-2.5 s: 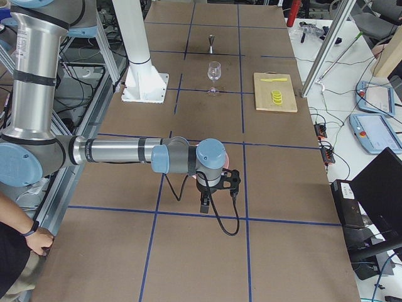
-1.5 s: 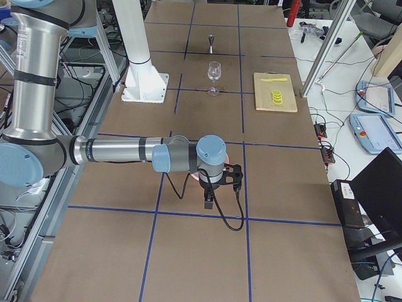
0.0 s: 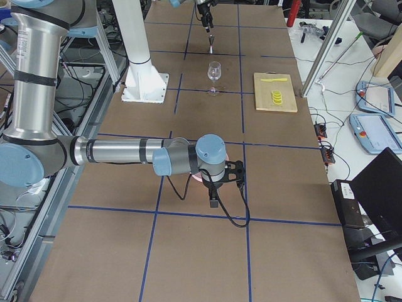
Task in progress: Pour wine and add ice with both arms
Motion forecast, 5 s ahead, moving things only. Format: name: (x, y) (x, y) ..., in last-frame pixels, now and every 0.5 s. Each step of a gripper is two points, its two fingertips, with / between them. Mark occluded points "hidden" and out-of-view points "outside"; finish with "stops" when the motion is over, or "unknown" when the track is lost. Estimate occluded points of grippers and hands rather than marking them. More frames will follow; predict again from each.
robot's left gripper: (211, 31)/(208, 36) (205, 34)/(203, 40) (203, 39)/(202, 45) (207, 42)/(205, 48) (208, 44)/(207, 50) (211, 43)/(210, 50) (214, 45)/(214, 51) (215, 46)/(215, 50) (217, 46)/(217, 48) (221, 45)/(221, 47) (222, 48)/(222, 50)
robot's right gripper: (214, 181)/(215, 203) (215, 180)/(216, 202) (215, 179)/(216, 201) (216, 178)/(217, 199) (216, 176)/(218, 197) (216, 175)/(218, 197) (217, 175)/(218, 196) stops

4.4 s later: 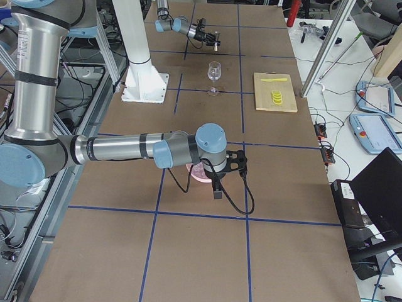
steel jigger: (216, 42) (217, 43) (217, 45) (216, 46) (215, 47) (215, 48) (214, 49) (215, 49) stops
robot's left gripper: (221, 45)/(220, 47) (222, 48)/(222, 50) (222, 48)/(221, 50) (221, 51)/(220, 54) (221, 54)/(220, 57) (221, 54)/(220, 57) (221, 55)/(220, 58) (222, 55)/(220, 58) (222, 55)/(221, 58) stops

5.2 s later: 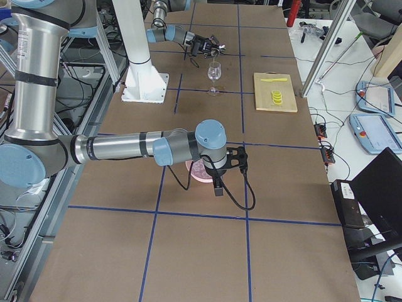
steel jigger: (218, 50) (219, 50) (219, 50) (220, 46) (221, 43) (220, 40) (219, 37) (217, 35) (216, 37) (215, 39) (214, 40)
robot's left gripper: (225, 52)/(224, 55) (226, 51)/(225, 55) (226, 51)/(225, 54) (227, 46)/(226, 49) (228, 42)/(227, 45) (226, 47)/(226, 50) (223, 42)/(222, 44) (221, 39)/(221, 41) (221, 41)/(221, 42) (220, 43)/(219, 44) (219, 44)/(218, 45)

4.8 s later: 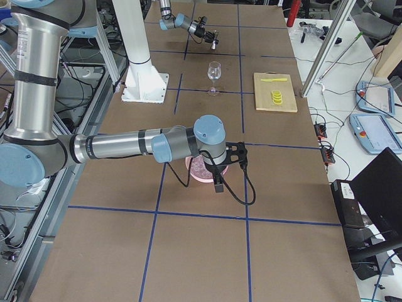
robot's left gripper: (219, 44)/(219, 45) (218, 45)/(218, 46) (218, 45)/(217, 46) (217, 45)/(217, 47) (217, 43)/(216, 48) (214, 44)/(212, 49) (210, 44)/(207, 48) (204, 40)/(201, 45) (213, 27)/(209, 34) (226, 18)/(222, 24) outside/(240, 6)

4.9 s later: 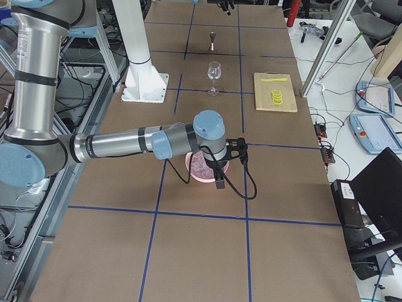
robot's left gripper: (241, 2)/(238, 8) outside outside outside outside stops
robot's right gripper: (219, 164)/(222, 185) (221, 163)/(224, 184) (222, 162)/(226, 183) (222, 163)/(225, 184) (221, 164)/(224, 185) (222, 169)/(224, 189) (218, 156)/(218, 175) (213, 143)/(210, 159) (211, 151)/(207, 166) (209, 156)/(205, 169) (207, 160)/(205, 169)

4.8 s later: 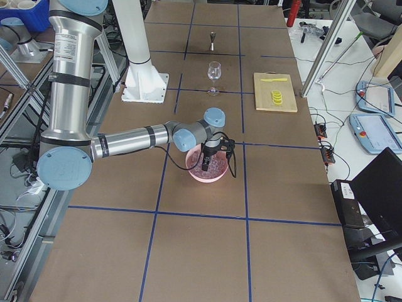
clear ice cube: (205, 170) (206, 164) (208, 147) (210, 110) (213, 74) (212, 65) (213, 67) (214, 72) (214, 77) stops
robot's right gripper: (208, 158)/(205, 170) (206, 163)/(205, 167) (212, 146)/(211, 150) (221, 103)/(220, 107) (218, 67)/(216, 71) (217, 60)/(216, 63) (216, 60)/(214, 63) (218, 57)/(213, 68) (229, 79)/(223, 93) (239, 115)/(235, 132) (231, 152)/(233, 172)

